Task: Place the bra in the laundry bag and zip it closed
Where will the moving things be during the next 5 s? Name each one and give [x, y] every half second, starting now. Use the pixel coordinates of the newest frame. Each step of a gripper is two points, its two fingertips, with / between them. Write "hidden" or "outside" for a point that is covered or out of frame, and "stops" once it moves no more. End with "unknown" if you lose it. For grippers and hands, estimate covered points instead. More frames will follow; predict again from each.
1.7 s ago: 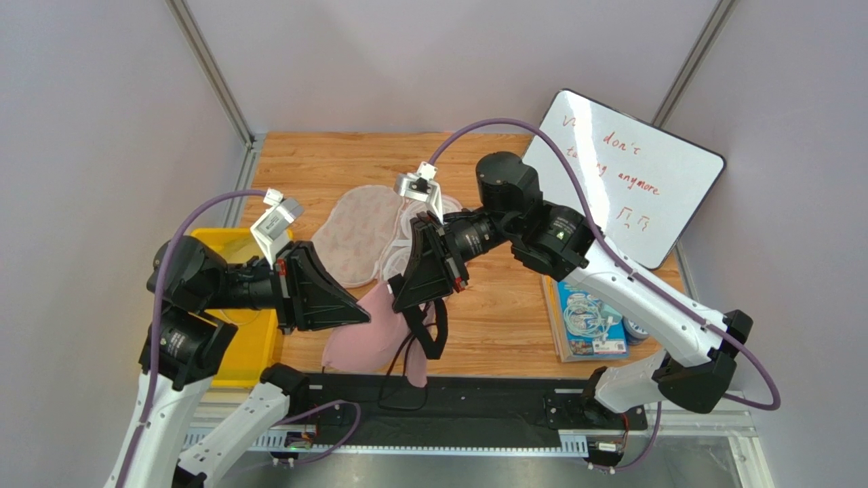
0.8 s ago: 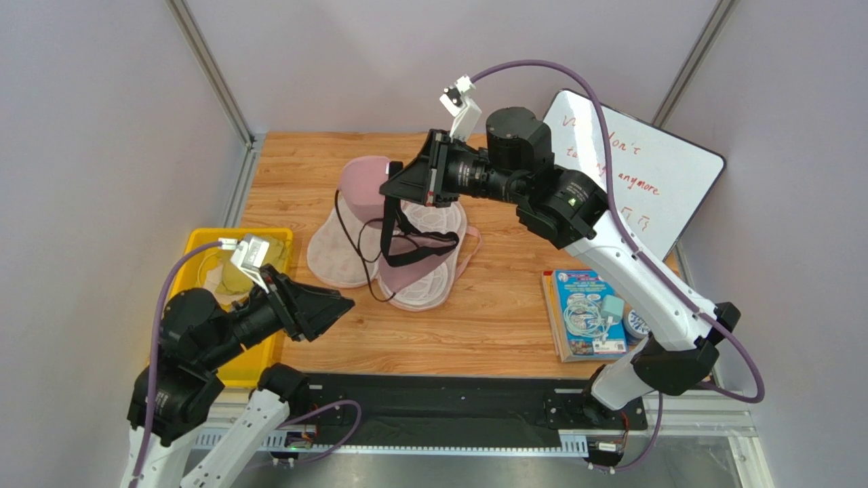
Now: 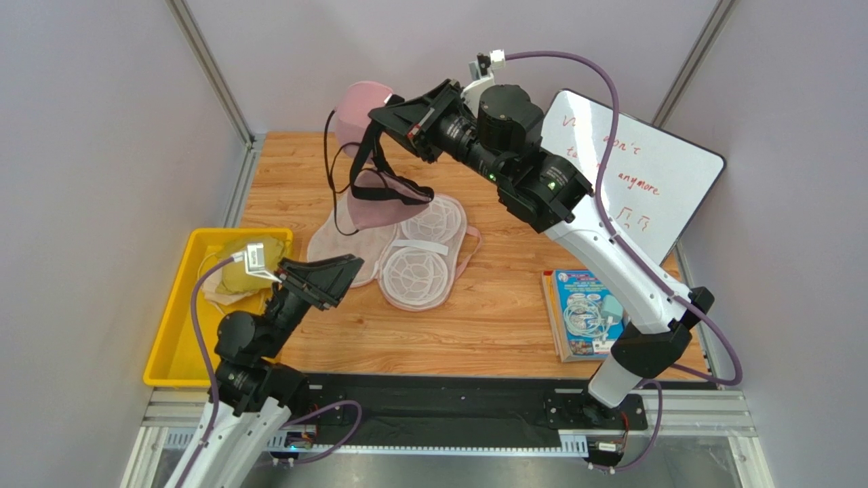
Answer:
pink bra with black straps: [377, 160] [373, 151] [378, 157] [391, 182] [414, 229] [410, 239] [408, 250] stops
robot's left gripper: [353, 254]/[361, 256] [361, 224]/[369, 225] [359, 206]/[362, 206] [360, 215]/[360, 215] [388, 246]/[388, 246] [389, 250]/[389, 250] [383, 258]/[383, 258] stops
robot's right gripper: [374, 114]/[374, 114] [371, 101]/[371, 101] [368, 109]/[368, 109] [417, 139]/[417, 139] [428, 198]/[428, 198] [421, 212]/[421, 212] [425, 219]/[425, 219] [432, 221]/[432, 221] [438, 217]/[438, 217] stops

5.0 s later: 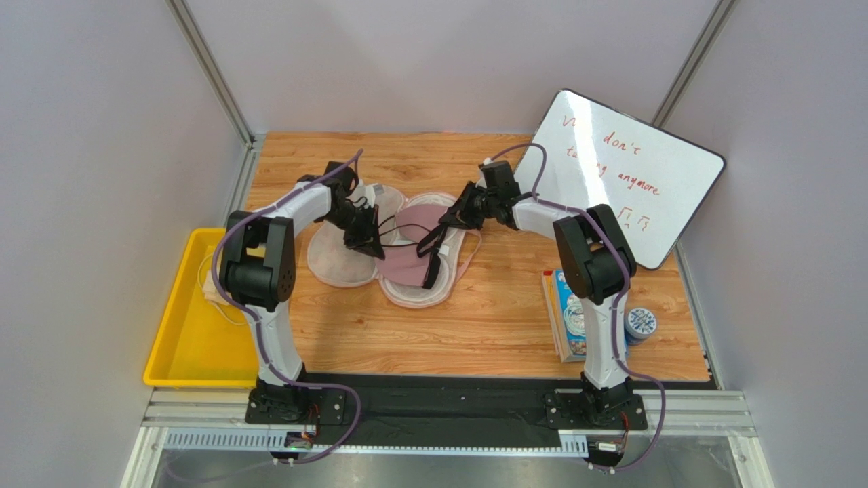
pink bra with black straps: [414, 248] [414, 249] [414, 249] [414, 249] [414, 249] [411, 251] [408, 252] [405, 254] [414, 256] [418, 260] [420, 266]
pink patterned mesh laundry bag: [389, 247] [389, 247] [389, 247] [389, 247] [389, 247] [389, 247] [389, 249] [392, 254] [399, 253] [405, 255] [411, 265]
robot's left gripper: [384, 258]/[384, 258] [377, 257]/[386, 256] [342, 257]/[372, 250] [316, 284]/[342, 259] [319, 297]/[334, 272] [323, 283]/[323, 283] [321, 265]/[321, 265] [330, 258]/[330, 258] [379, 251]/[379, 251] [435, 272]/[435, 272] [444, 287]/[467, 306]
robot's right gripper: [442, 221]/[443, 221] [438, 216]/[451, 226] [452, 222]/[477, 232] [469, 249]/[498, 255] [473, 248]/[502, 252] [475, 253]/[503, 256] [470, 263]/[484, 266] [459, 264]/[459, 264] stops

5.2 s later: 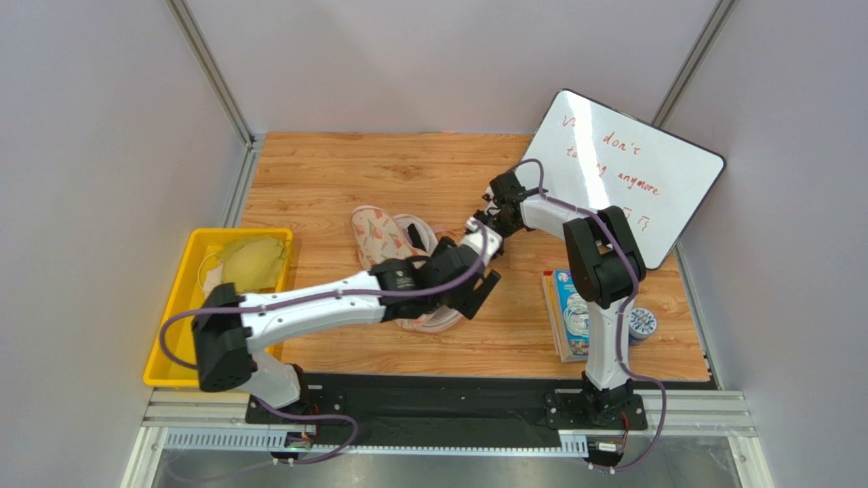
pink patterned mesh laundry bag: [412, 270] [412, 270] [412, 270] [411, 270] [414, 270] [421, 269] [423, 260] [426, 246] [424, 240] [419, 244] [413, 248]
robot's left gripper: [449, 273]/[477, 294] [373, 238]/[399, 226] [356, 211]/[381, 197] [352, 217]/[378, 213] [351, 218]/[377, 211] [354, 240]/[376, 232] [359, 220]/[382, 213] [347, 229]/[371, 221] [361, 228]/[383, 221] [370, 267]/[377, 264] [375, 289]/[376, 289]
robot's right gripper: [461, 260]/[466, 263] [434, 255]/[451, 261] [433, 267]/[440, 270] [432, 268]/[435, 269] [446, 265]/[446, 265] [478, 289]/[478, 289] [475, 252]/[475, 252] [456, 194]/[465, 194] [461, 232]/[486, 234] [452, 280]/[471, 289] [437, 285]/[452, 296]

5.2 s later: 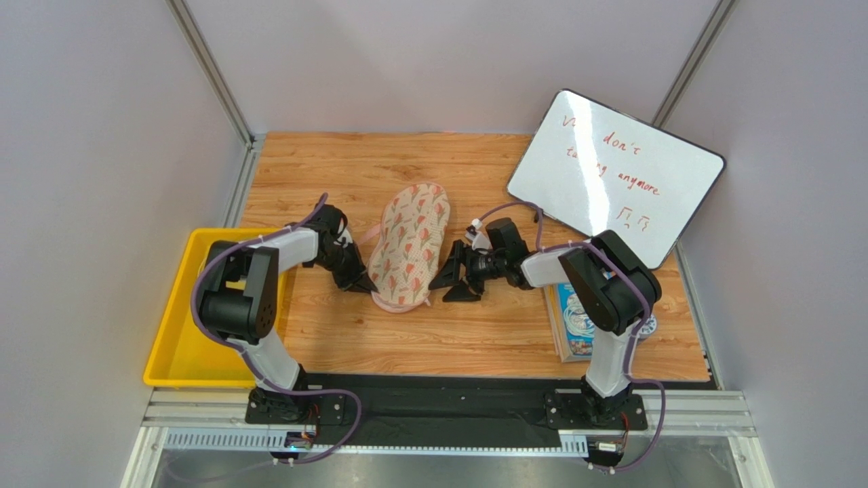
pink patterned mesh laundry bag: [410, 247] [408, 241] [411, 238] [414, 235] [421, 230] [425, 227] [428, 227] [425, 232] [415, 238] [394, 243] [389, 246]
robot's left gripper: [376, 291]/[376, 291] [376, 286]/[376, 286] [371, 276]/[373, 275] [379, 269]/[389, 268] [409, 292]/[423, 293] [409, 282]/[419, 282] [406, 279]/[407, 279] [400, 281]/[400, 281] [388, 305]/[388, 305] [421, 305]/[421, 305] [435, 304]/[435, 304]
robot's right gripper: [428, 286]/[442, 298] [417, 277]/[429, 287] [418, 274]/[420, 275] [415, 275]/[415, 275] [418, 270]/[418, 270] [417, 270]/[417, 270] [416, 273]/[416, 273] [417, 275]/[417, 275] [425, 278]/[425, 278] [428, 268]/[444, 277] [434, 284]/[449, 296]

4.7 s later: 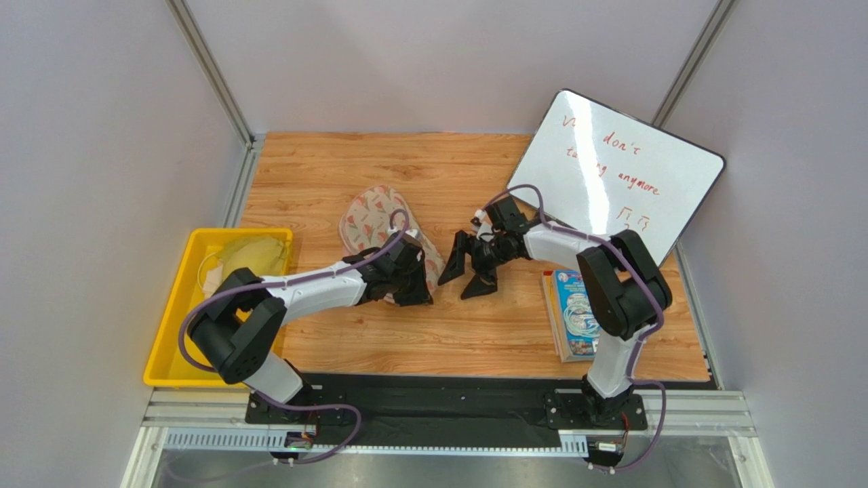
pink patterned mesh laundry bag: [389, 245] [389, 246] [390, 247] [391, 247] [396, 250] [386, 262] [384, 273] [384, 276] [382, 281] [386, 270] [388, 270]
robot's left gripper: [432, 301]/[432, 301] [436, 305]/[436, 305] [435, 303]/[435, 303] [418, 305]/[418, 305] [399, 299]/[399, 299] [414, 302]/[414, 302] [423, 312]/[423, 312] [429, 309]/[429, 309] [428, 306]/[428, 306] [388, 314]/[388, 314] [405, 310]/[405, 310]
robot's right gripper: [438, 283]/[459, 296] [429, 283]/[438, 290] [435, 291]/[435, 291] [443, 277]/[443, 277] [456, 270]/[456, 270] [453, 255]/[453, 255] [450, 253]/[476, 265] [436, 275]/[452, 286] [434, 283]/[434, 283] [436, 261]/[436, 261] [433, 244]/[454, 256]

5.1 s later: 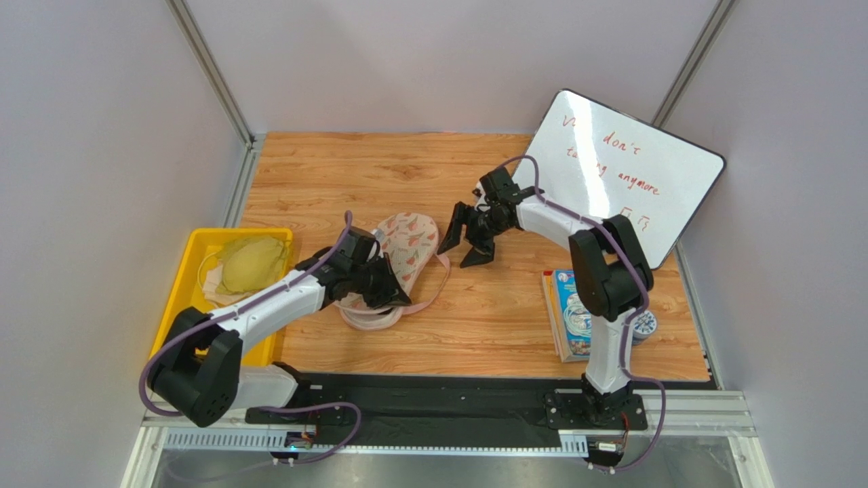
pink patterned mesh laundry bag: [388, 270] [388, 270] [390, 265] [391, 255] [390, 255] [389, 252] [388, 252] [381, 254] stops
robot's left gripper: [410, 302]/[410, 302] [413, 302]/[413, 302] [404, 314]/[404, 314] [391, 316]/[391, 316] [407, 306]/[407, 306] [409, 308]/[409, 308] [398, 311]/[398, 311] [388, 315]/[388, 315] [399, 314]/[399, 314] [402, 310]/[402, 310] [381, 309]/[381, 309]
robot's right gripper: [438, 253]/[460, 265] [406, 280]/[419, 289] [409, 274]/[409, 274] [413, 249]/[417, 252] [429, 268]/[448, 279] [412, 286]/[423, 294] [425, 283]/[425, 283] [424, 265]/[431, 269] [423, 289]/[444, 301] [413, 297]/[414, 298] [421, 285]/[421, 285]

